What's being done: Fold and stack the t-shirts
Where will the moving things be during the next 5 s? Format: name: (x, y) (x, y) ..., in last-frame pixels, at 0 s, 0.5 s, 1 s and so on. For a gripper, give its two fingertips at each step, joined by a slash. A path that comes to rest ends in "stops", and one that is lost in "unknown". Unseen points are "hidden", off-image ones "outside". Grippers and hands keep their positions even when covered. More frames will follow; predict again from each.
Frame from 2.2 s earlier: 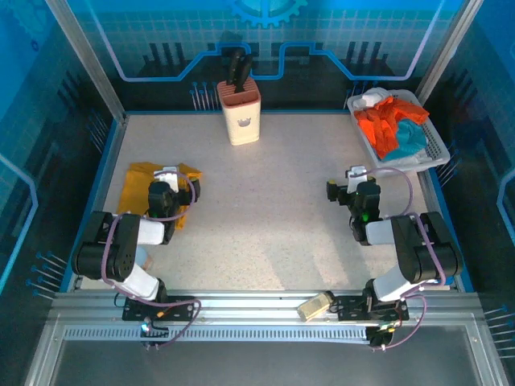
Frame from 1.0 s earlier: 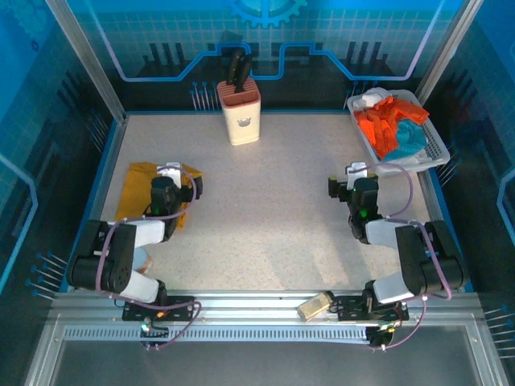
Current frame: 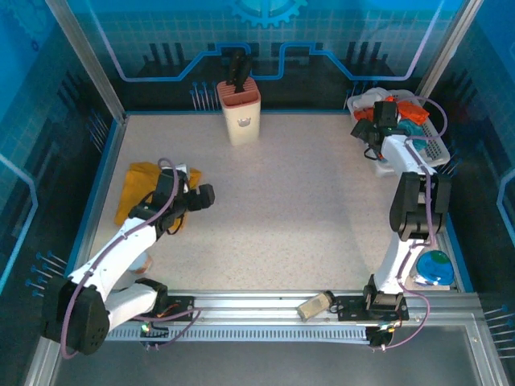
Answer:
orange t-shirt: (386, 122) (387, 122) (388, 123) (382, 130) (346, 166) (315, 197) (309, 205) (310, 204) (298, 200) (277, 193) (274, 192)
robot's left gripper: (182, 196)/(208, 191) (185, 207)/(209, 201) (188, 208)/(212, 202) (194, 210)/(217, 205) (195, 202)/(219, 196) (197, 198)/(221, 194) (209, 222)/(232, 219) (237, 231)/(258, 230) (244, 200)/(244, 200) (210, 169)/(230, 171) (271, 211)/(290, 221)
robot's right gripper: (361, 132)/(381, 144) (369, 128)/(380, 135) (380, 125)/(380, 126) (389, 118)/(390, 118) (336, 142)/(337, 142) (262, 195)/(280, 192) (274, 184)/(302, 182) (310, 202)/(335, 205) (319, 206)/(342, 212) (319, 206)/(343, 213) (319, 208)/(345, 216)

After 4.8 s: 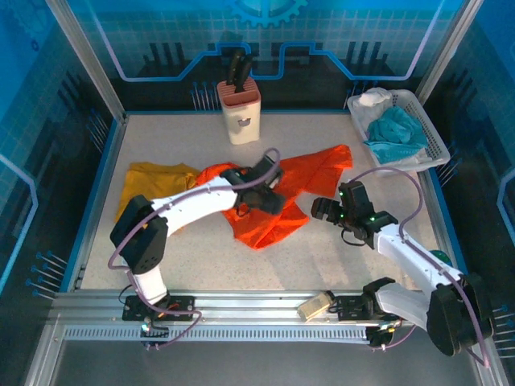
orange t-shirt: (274, 192) (274, 192) (274, 192) (274, 192) (274, 192) (274, 192) (271, 197) (267, 214) (265, 219) (266, 216) (271, 204)
robot's left gripper: (256, 196)/(276, 204) (287, 217)/(305, 227) (297, 223)/(299, 224) (276, 223)/(287, 229) (300, 216)/(316, 225) (301, 220)/(302, 221) (288, 233)/(288, 233) (259, 257)/(259, 257) (251, 265)/(251, 265) (246, 270)/(246, 270) (247, 262)/(247, 262)
robot's right gripper: (318, 207)/(344, 215) (327, 206)/(351, 217) (338, 203)/(360, 217) (339, 196)/(358, 210) (336, 193)/(358, 207) (337, 194)/(358, 208) (339, 195)/(358, 209) (337, 192)/(355, 204) (331, 197)/(349, 208) (336, 177)/(336, 178) (329, 153)/(329, 153)

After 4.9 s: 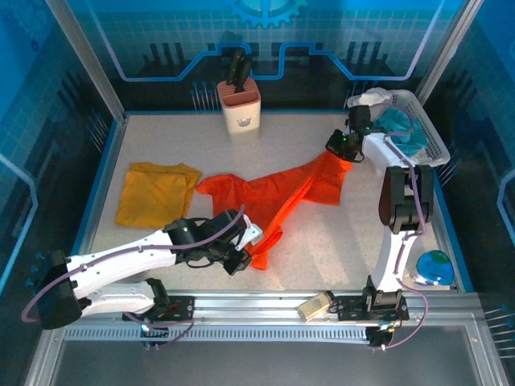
orange t-shirt: (272, 202) (268, 211) (266, 214) (265, 216) (265, 216) (265, 216) (265, 216) (265, 216) (271, 216) (275, 208) (275, 171)
robot's left gripper: (248, 263)/(248, 263) (241, 256)/(241, 256) (239, 252)/(239, 252) (236, 250)/(236, 250) (230, 241)/(230, 241) (229, 241)/(229, 241) (229, 241)/(229, 241) (229, 242)/(229, 242) (219, 234)/(219, 234) (208, 211)/(208, 211) (201, 161)/(201, 161)
robot's right gripper: (330, 150)/(330, 150) (337, 170)/(337, 170) (339, 193)/(362, 207) (345, 206)/(359, 217) (350, 207)/(359, 214) (353, 181)/(360, 187) (351, 197)/(360, 204) (355, 200)/(356, 201) (366, 196)/(366, 196) (366, 197)/(366, 198) (365, 138)/(365, 138)

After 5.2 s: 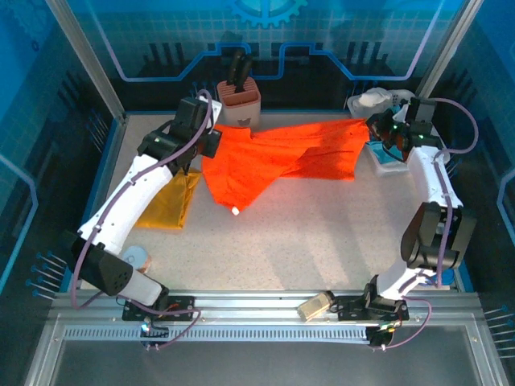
orange t-shirt: (274, 156) (281, 188) (282, 206) (284, 211) (277, 213) (270, 216) (269, 215) (268, 215) (270, 217) (273, 235) (271, 239)
robot's left gripper: (206, 134)/(207, 134) (210, 197)/(210, 197) (201, 211)/(201, 211) (206, 216)/(207, 216) (212, 234)/(222, 254) (201, 192)/(221, 201) (200, 173)/(225, 170) (209, 169)/(227, 164) (220, 163)/(221, 163) (236, 205)/(236, 205) (226, 225)/(246, 237)
robot's right gripper: (367, 122)/(367, 123) (352, 202)/(353, 202) (357, 225)/(362, 229) (347, 217)/(362, 231) (343, 205)/(359, 220) (344, 185)/(362, 201) (341, 181)/(358, 195) (336, 182)/(346, 189) (346, 179)/(346, 179) (332, 218)/(333, 218) (327, 230)/(343, 233)

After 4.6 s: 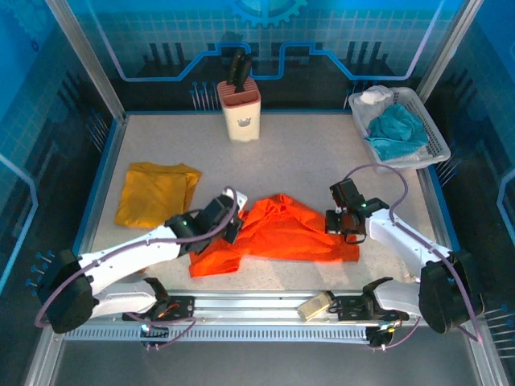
robot's left gripper: (235, 218)/(236, 218) (221, 222)/(241, 233) (212, 201)/(225, 203) (221, 206)/(232, 206) (233, 207)/(233, 207) (225, 205)/(225, 205) (224, 206)/(224, 206) stops
robot's right gripper: (334, 225)/(335, 226) (327, 227)/(346, 230) (326, 210)/(347, 216) (325, 208)/(344, 215) (321, 212)/(339, 220) (330, 220)/(348, 228) (325, 225)/(340, 236) (328, 222)/(329, 223) (303, 246)/(310, 243) (302, 236)/(321, 231) (321, 244)/(332, 251)

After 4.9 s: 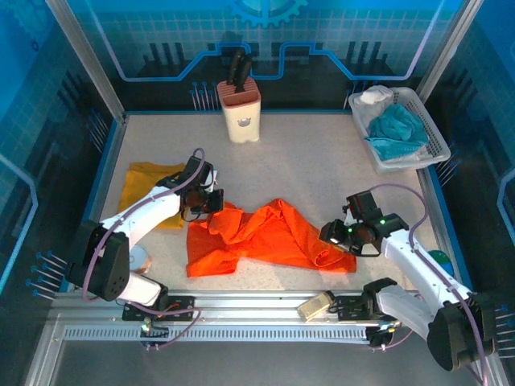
robot's right gripper: (322, 238)/(334, 245) (315, 245)/(323, 254) (317, 239)/(317, 240) (300, 224)/(301, 224) (283, 250)/(284, 249) (273, 274)/(278, 259) (278, 254)/(291, 242) (302, 254)/(310, 256) (301, 263)/(305, 265) (298, 265)/(302, 267) (295, 266)/(299, 268)

